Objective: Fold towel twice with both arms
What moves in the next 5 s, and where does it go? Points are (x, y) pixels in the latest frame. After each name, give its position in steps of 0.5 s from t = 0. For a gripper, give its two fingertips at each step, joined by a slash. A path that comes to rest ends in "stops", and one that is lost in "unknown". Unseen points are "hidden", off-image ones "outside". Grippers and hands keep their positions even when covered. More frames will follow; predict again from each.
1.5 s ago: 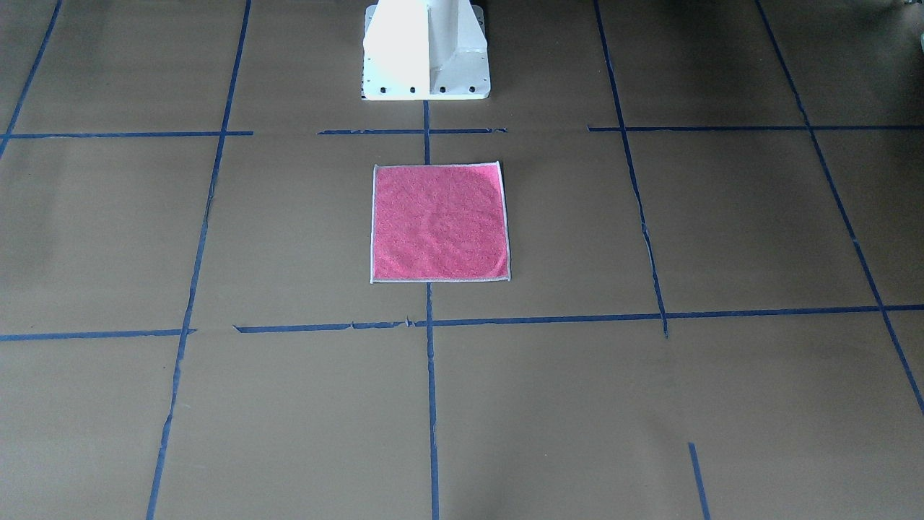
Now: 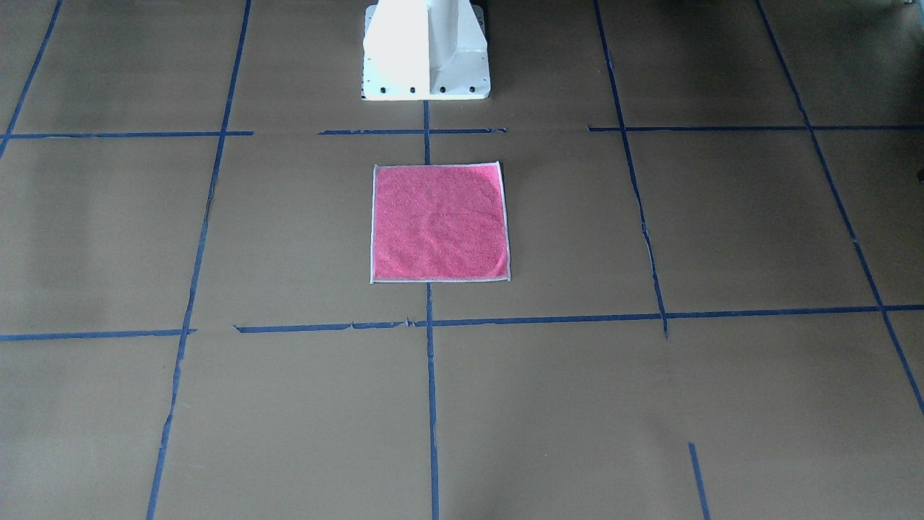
robot's left gripper: outside/(922, 185) (836, 210)/(776, 187) (691, 189)/(637, 179) (594, 175)/(551, 174) (540, 184)/(507, 187) (527, 180)/(496, 183) (518, 173)/(490, 176) (506, 165)/(482, 168) (499, 170)/(487, 172) (506, 180)/(493, 182) (503, 178)/(491, 180)
robot's right gripper: outside (29, 210)/outside (192, 196)/(135, 210) (293, 190)/(243, 198) (351, 188)/(305, 189) (375, 178)/(332, 178) (382, 173)/(338, 173) stops

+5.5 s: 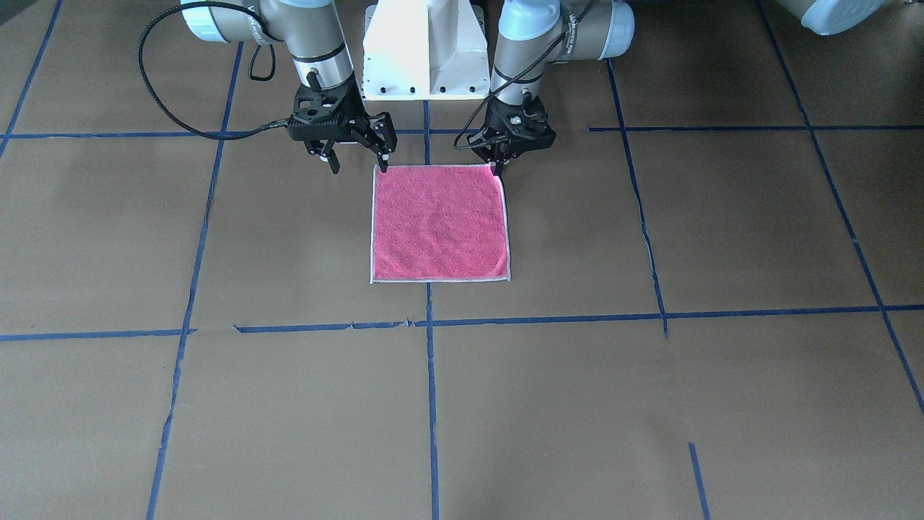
robot's right gripper: (385, 169)/(340, 171) (391, 168)/(352, 167) (395, 169)/(364, 165) (392, 169)/(366, 164) (392, 167)/(366, 162) (391, 168)/(369, 165) stops

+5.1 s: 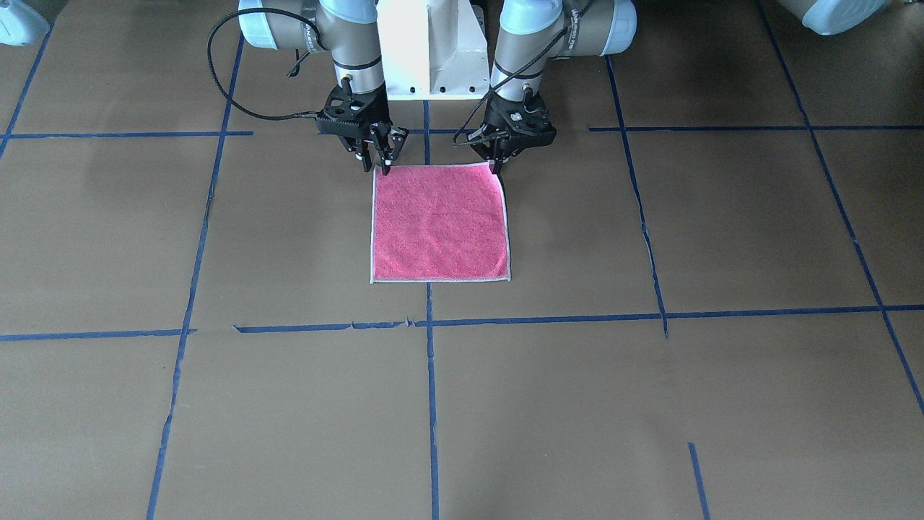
pink and gray towel: (439, 222) (439, 222) (439, 222) (439, 222) (436, 201) (432, 178) (433, 189) (434, 205) (434, 210) stops
robot's left gripper: (493, 176)/(492, 176) (492, 176)/(492, 176) (493, 176)/(492, 176) (492, 176)/(492, 176) (487, 159)/(487, 159) (487, 127)/(486, 127) (498, 152)/(497, 152) (497, 181)/(497, 181) (495, 204)/(495, 204) (525, 240)/(492, 245) (532, 232)/(481, 236)
robot's right gripper: (388, 172)/(371, 169) (389, 172)/(373, 169) (390, 171)/(378, 168) (385, 170)/(385, 170) (382, 150)/(382, 150) (374, 121)/(373, 121) (372, 148)/(372, 148) (380, 185)/(380, 185) (380, 208)/(379, 208) (386, 247)/(358, 240) (375, 258)/(320, 249)

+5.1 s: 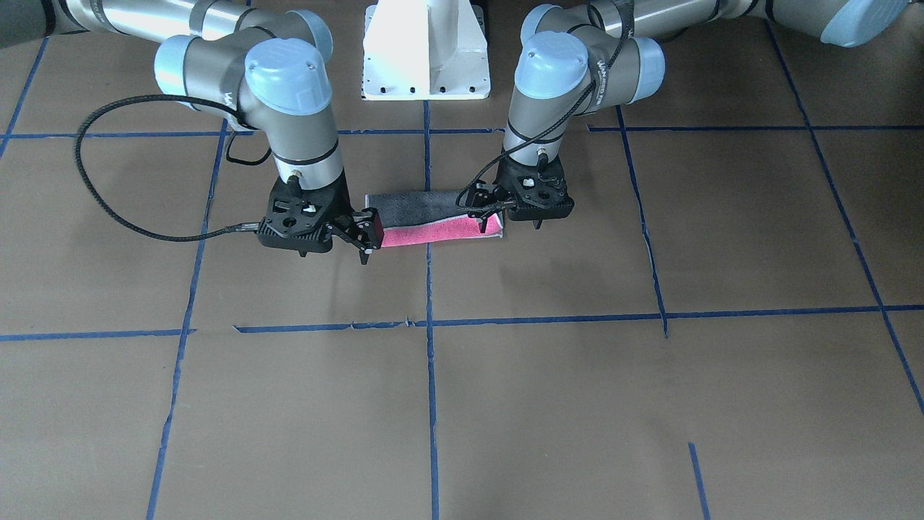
pink and gray towel: (433, 217) (433, 217) (433, 217) (433, 218) (433, 221) (432, 224) (430, 227) (419, 227) (408, 227) (398, 226) (391, 225)
robot's left gripper: (531, 230)/(481, 233) (519, 219)/(475, 220) (502, 207)/(466, 208) (509, 203)/(474, 203) (505, 203)/(478, 204) (488, 202)/(486, 202) (479, 197)/(479, 197) (457, 194)/(456, 194) (403, 200)/(402, 200) (360, 204)/(360, 205) (361, 200)/(338, 201)
robot's right gripper: (362, 259)/(306, 252) (317, 251)/(258, 250) (305, 251)/(246, 251) (305, 251)/(245, 251) (301, 252)/(241, 252) (299, 253)/(239, 253) (299, 253)/(239, 253) (298, 254)/(239, 253) (261, 260)/(199, 262) (210, 266)/(145, 270) (198, 268)/(133, 272)

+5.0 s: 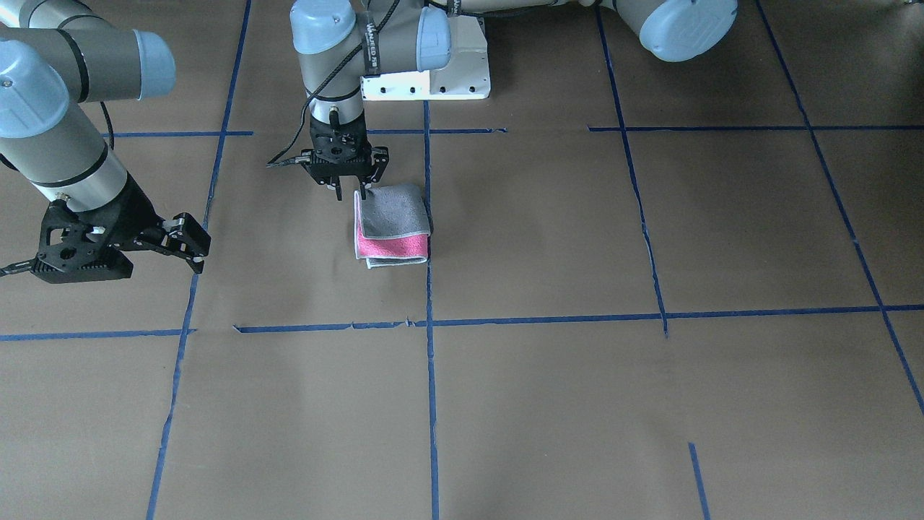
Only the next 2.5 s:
robot's left gripper: (360, 201)/(340, 202) (430, 196)/(376, 193) (621, 218)/(561, 205) (861, 232)/(794, 211) outside/(894, 181) outside
robot's right gripper: (199, 268)/(134, 272) (177, 269)/(110, 276) (69, 260)/outside outside outside outside

